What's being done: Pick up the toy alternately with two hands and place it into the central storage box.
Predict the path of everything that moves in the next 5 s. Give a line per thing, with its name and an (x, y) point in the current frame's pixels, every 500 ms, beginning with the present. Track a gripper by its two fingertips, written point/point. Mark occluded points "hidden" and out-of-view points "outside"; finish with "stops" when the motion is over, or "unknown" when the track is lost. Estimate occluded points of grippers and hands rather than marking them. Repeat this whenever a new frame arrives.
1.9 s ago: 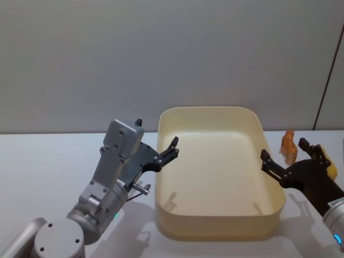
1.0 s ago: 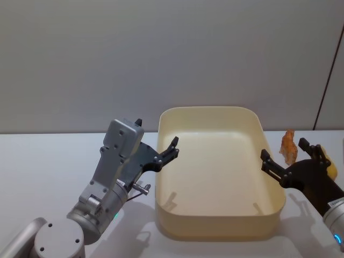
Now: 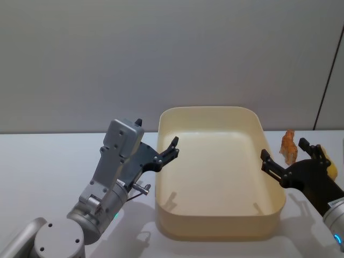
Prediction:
yellow toy cow: (325, 163) (325, 163) (325, 163) (325, 163) (325, 163) (325, 163) (327, 163) (329, 162) (327, 158) (303, 139) (258, 158)
robot's right gripper: (264, 151)/(300, 139) (264, 151)/(300, 139) (276, 153)/(313, 142) (319, 161)/outside (329, 171)/outside (316, 169)/outside (311, 165)/(334, 161) (316, 165)/(327, 163) (325, 163)/(337, 160) (298, 140)/(310, 137) (250, 135)/(263, 128)

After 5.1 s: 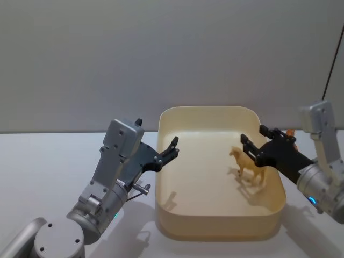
yellow toy cow: (248, 164) (217, 162) stops
orange toy tiger: (289, 149) (289, 149) (289, 149) (289, 149) (289, 149) (290, 149) (290, 148) (289, 146) (287, 140) (283, 127) (280, 113)
robot's right gripper: (244, 135)/(259, 127) (247, 134)/(276, 121) (291, 130)/(324, 121) (306, 147)/(340, 139) (299, 154)/(332, 147) (286, 149)/(318, 143) (277, 147)/(303, 142) (281, 146)/(293, 143) (287, 140)/(297, 138) (300, 117)/(310, 116) (280, 111)/(289, 109)

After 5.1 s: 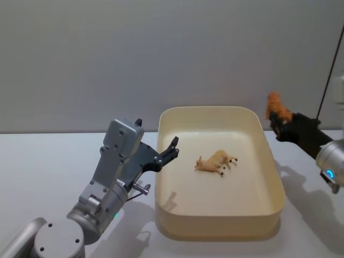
yellow toy cow: (217, 162) (210, 163) stops
orange toy tiger: (279, 111) (250, 166) (243, 177) stops
black toy animal: hidden hidden hidden hidden hidden hidden (128, 150) (128, 150) (128, 150) (127, 146) (126, 141)
robot's left gripper: (138, 122)/(173, 139) (138, 122)/(173, 139) (138, 122)/(173, 139) (138, 122)/(173, 139) (139, 122)/(173, 138) (133, 123)/(167, 137) (114, 131)/(147, 140) (108, 139)/(139, 147) (108, 148)/(137, 155) (111, 152)/(132, 156) (116, 154)/(125, 156)
robot's right gripper: (272, 112)/(281, 110) (224, 125)/(239, 119) (208, 131)/(234, 119) (247, 114)/(276, 105) (293, 99)/(326, 93) (308, 94)/(342, 89) (313, 92)/outside stops

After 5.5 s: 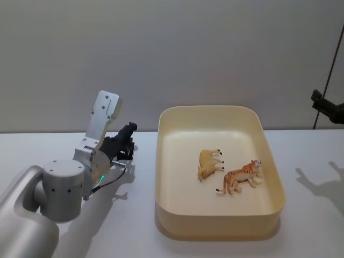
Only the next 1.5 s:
black toy animal: (124, 135) (147, 124) (166, 130) (178, 163)
robot's left gripper: (118, 139)/(127, 142) (136, 125)/(145, 128) (166, 118)/(174, 123) (189, 115)/(205, 130)

